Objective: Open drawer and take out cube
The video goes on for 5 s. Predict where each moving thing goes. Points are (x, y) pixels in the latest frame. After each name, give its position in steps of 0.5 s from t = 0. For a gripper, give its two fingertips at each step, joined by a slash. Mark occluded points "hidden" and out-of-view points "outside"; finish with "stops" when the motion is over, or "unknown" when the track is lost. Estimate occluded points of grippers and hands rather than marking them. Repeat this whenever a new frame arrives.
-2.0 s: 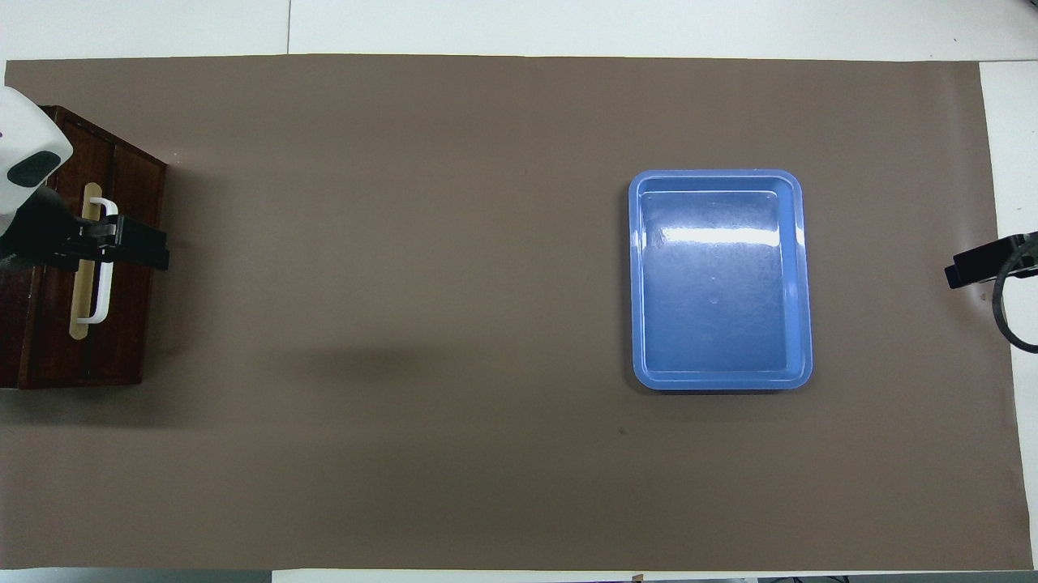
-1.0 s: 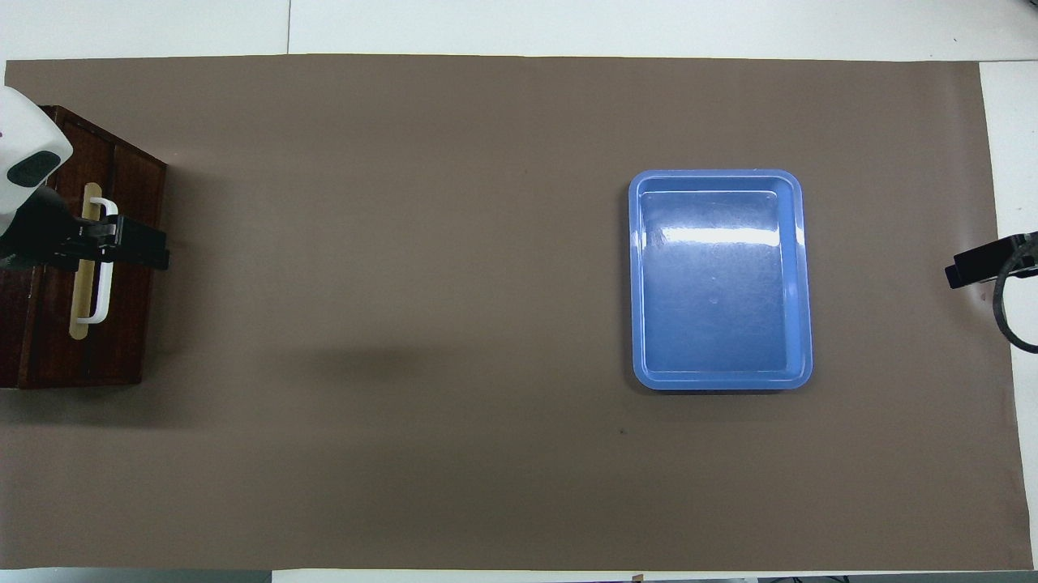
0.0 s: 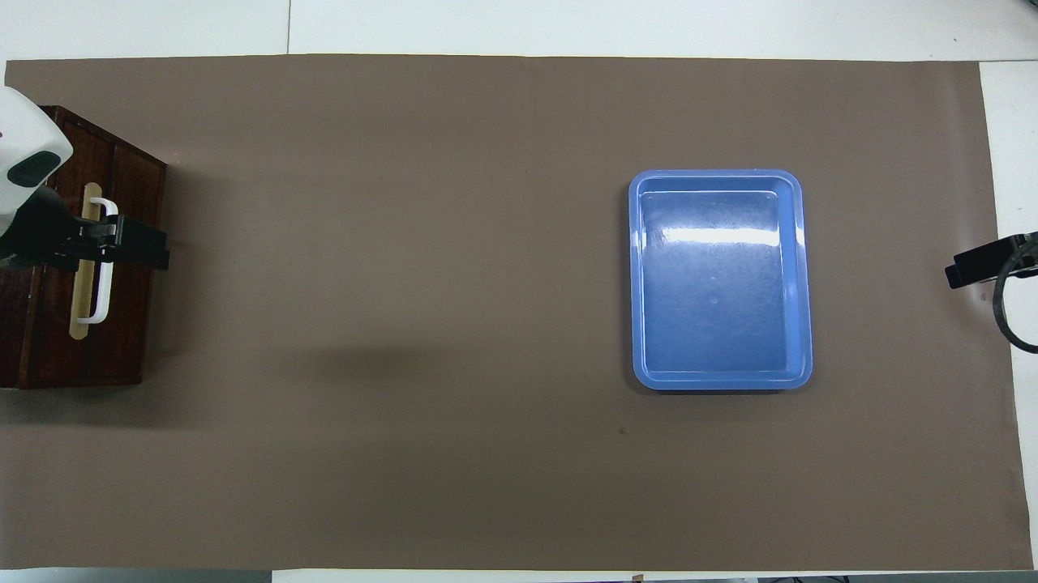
robot's left gripper: (161, 258)/(77, 261) (161, 258)/(77, 261) (139, 249)/(52, 252) (143, 250)/(55, 235) (163, 249)/(84, 228) (164, 255)/(87, 234) (159, 264)/(83, 246) (164, 263)/(88, 247) (170, 264)/(95, 250) (181, 263)/(106, 248) (208, 262)/(136, 248)

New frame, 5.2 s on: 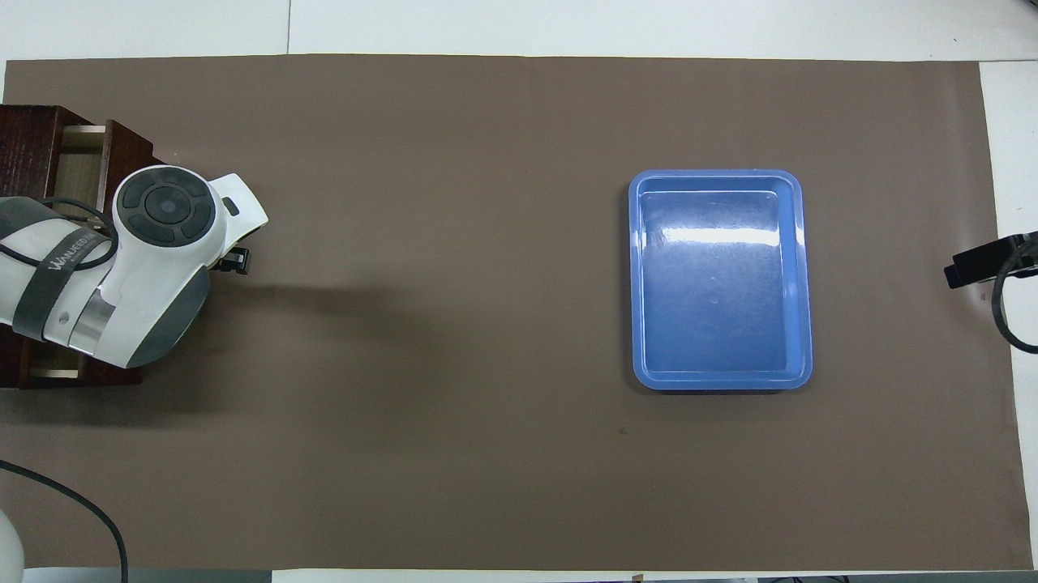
wooden drawer with white handle: (67, 254) (84, 254) (98, 255) (109, 256) (116, 256) stops
robot's left gripper: (221, 262)/(149, 248) (248, 265)/(178, 251) (255, 267)/(186, 253) (268, 269)/(199, 255) (277, 270)/(208, 256) (279, 268)/(210, 254) (257, 249)/(179, 235) (145, 209)/(62, 235) (111, 212)/(61, 275) (91, 220)/(59, 287) (114, 230)/(87, 295)

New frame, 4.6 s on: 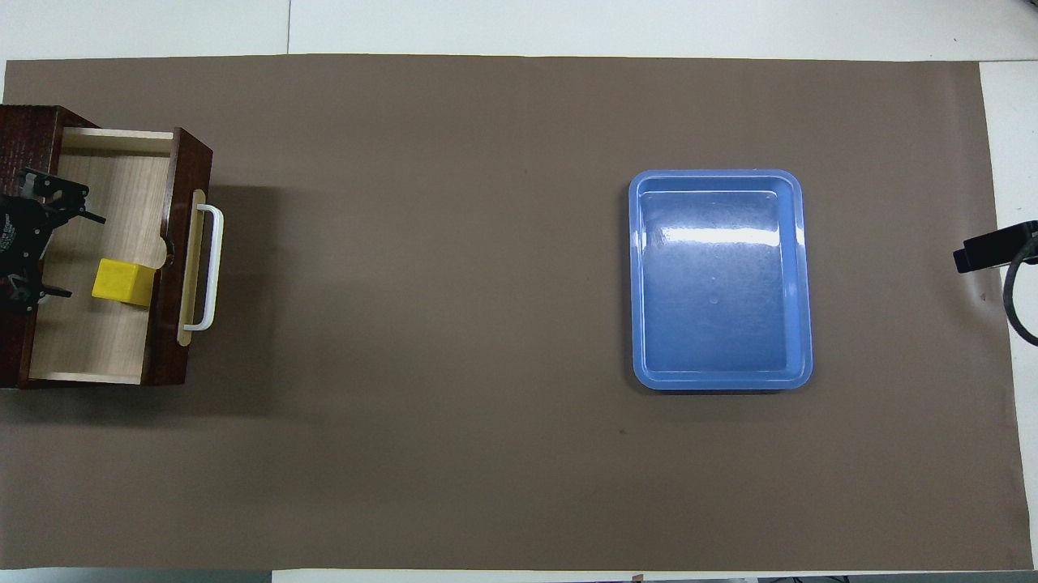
yellow cube: (125, 282) (125, 282) (125, 282) (125, 282) (122, 271) (203, 223) (312, 224) (364, 225) (380, 219) (383, 213) (385, 211)
robot's left gripper: (93, 220)/(62, 288) (117, 233)/(90, 298) (122, 242)/(98, 303) (121, 256)/(106, 296) (111, 245)/(97, 282) (146, 182)/(135, 225) (311, 206)/(310, 248) (359, 204)/(360, 245) (363, 199)/(365, 240) (367, 191)/(369, 232) (367, 189)/(370, 231)
robot's right gripper: outside/(964, 260) outside/(966, 260) outside/(967, 260) outside/(967, 260) (1023, 257)/(930, 252) (888, 286)/(809, 255) (723, 292)/(676, 231) (588, 274)/(571, 205) (504, 284)/(502, 216) (449, 268)/(455, 199) (419, 281)/(419, 212)

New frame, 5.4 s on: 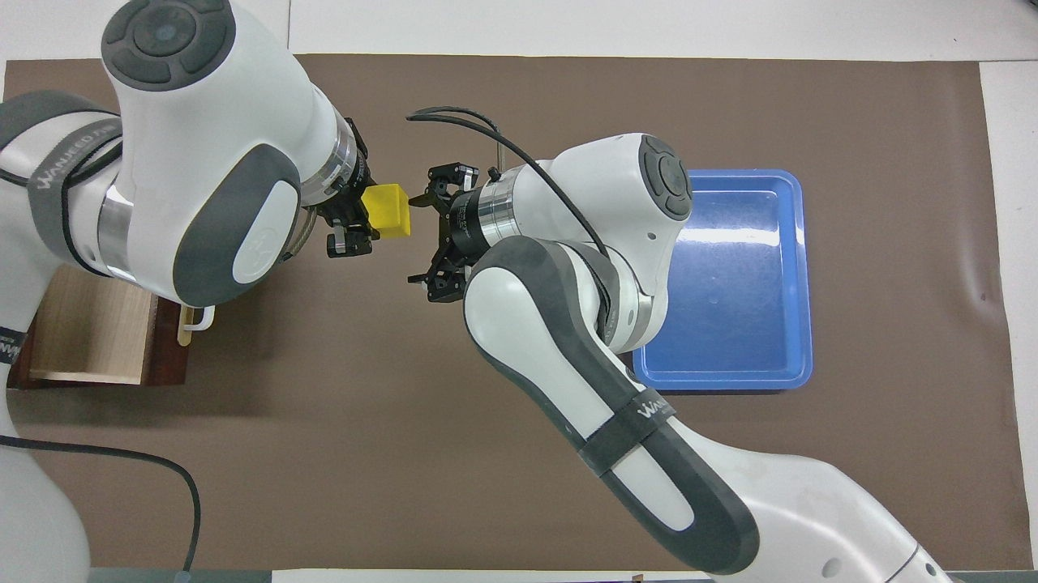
yellow cube: (386, 211) (387, 212) (394, 214) (394, 214) (396, 215) (399, 217) (399, 217) (401, 213) (468, 186) (582, 144) (657, 143)
robot's left gripper: (368, 190)/(371, 232) (374, 193)/(376, 234) (376, 193)/(378, 235) (376, 193)/(378, 235) (380, 199)/(381, 240) (382, 199)/(383, 240) (382, 198)/(384, 240) (376, 178)/(379, 250) (354, 191)/(355, 260) (258, 210)/(252, 274) (190, 216)/(177, 280)
robot's right gripper: (413, 276)/(413, 206) (424, 256)/(427, 186) (400, 262)/(399, 190) (399, 263)/(398, 191) (398, 245)/(398, 201) (401, 245)/(401, 202) (401, 244)/(401, 202) (401, 246)/(400, 203) (468, 206)/(471, 165) (578, 170)/(580, 130) (692, 178)/(690, 139)

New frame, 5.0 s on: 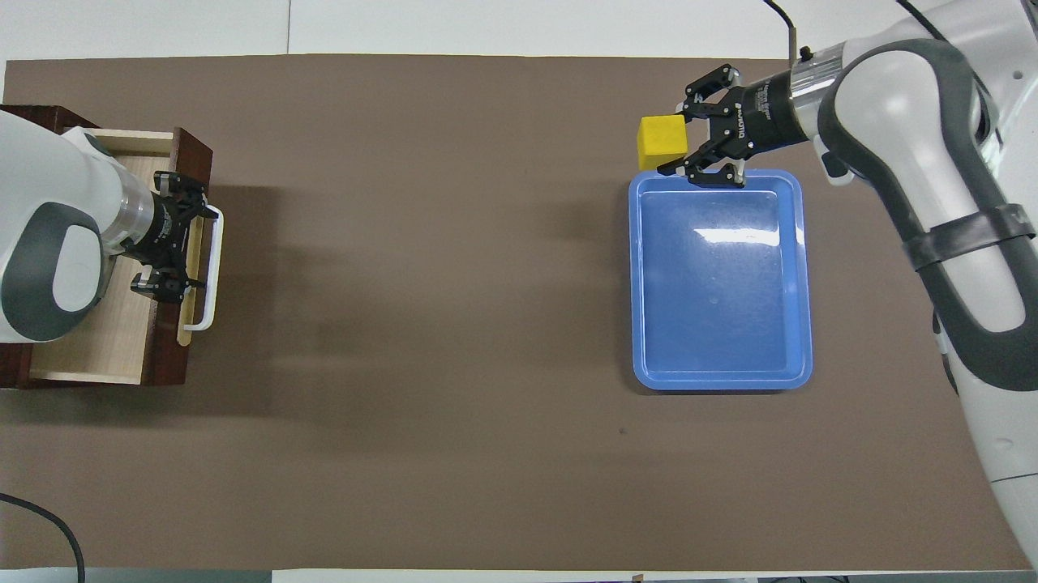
wooden drawer with white handle: (120, 256) (63, 255) (36, 254) stops
yellow cube: (662, 142) (714, 215) (701, 269) (672, 306) (674, 322) (673, 331) (671, 335) (673, 332) stops
robot's left gripper: (187, 216)/(174, 280) (116, 215)/(99, 279) (93, 216)/(76, 281) (114, 202)/(88, 267) (140, 200)/(88, 257) (126, 230)/(53, 265) (128, 243)/(46, 257) (141, 246)/(57, 256) (134, 260)/(47, 269) (141, 261)/(56, 268) (143, 269)/(60, 265)
robot's right gripper: (696, 181)/(694, 142) (724, 252)/(719, 214) (672, 298)/(671, 262) (671, 328)/(670, 294) (668, 339)/(667, 304) (666, 350)/(664, 316) (670, 358)/(668, 309) (670, 354)/(669, 297) (700, 306)/(690, 241) (856, 264)/(810, 203) (1024, 233)/(935, 227)

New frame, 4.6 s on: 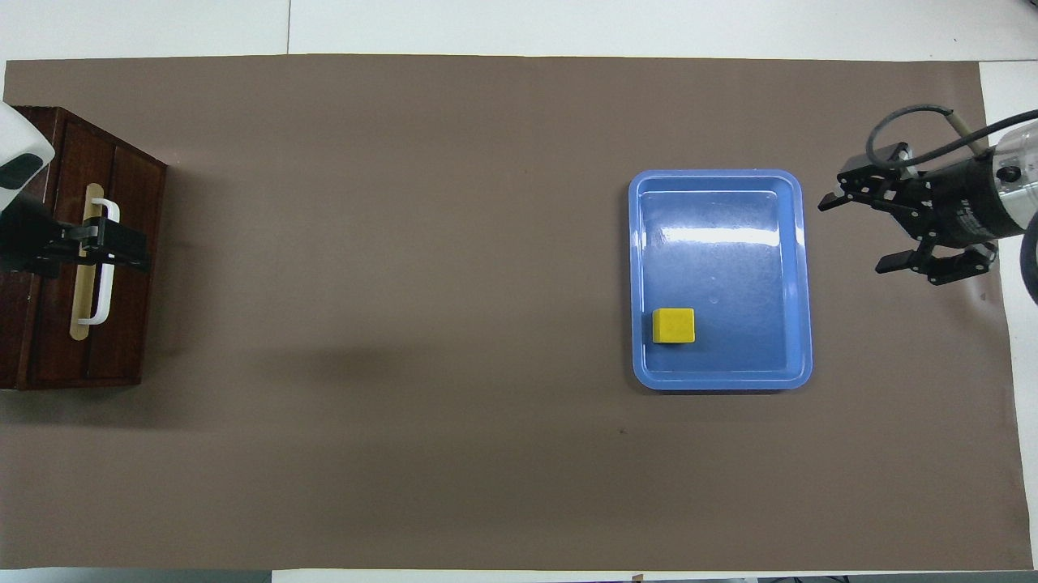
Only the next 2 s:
robot's right gripper: (876, 262)/(824, 205) outside/(956, 229) outside/(981, 276) outside/(958, 267) outside/(967, 282)

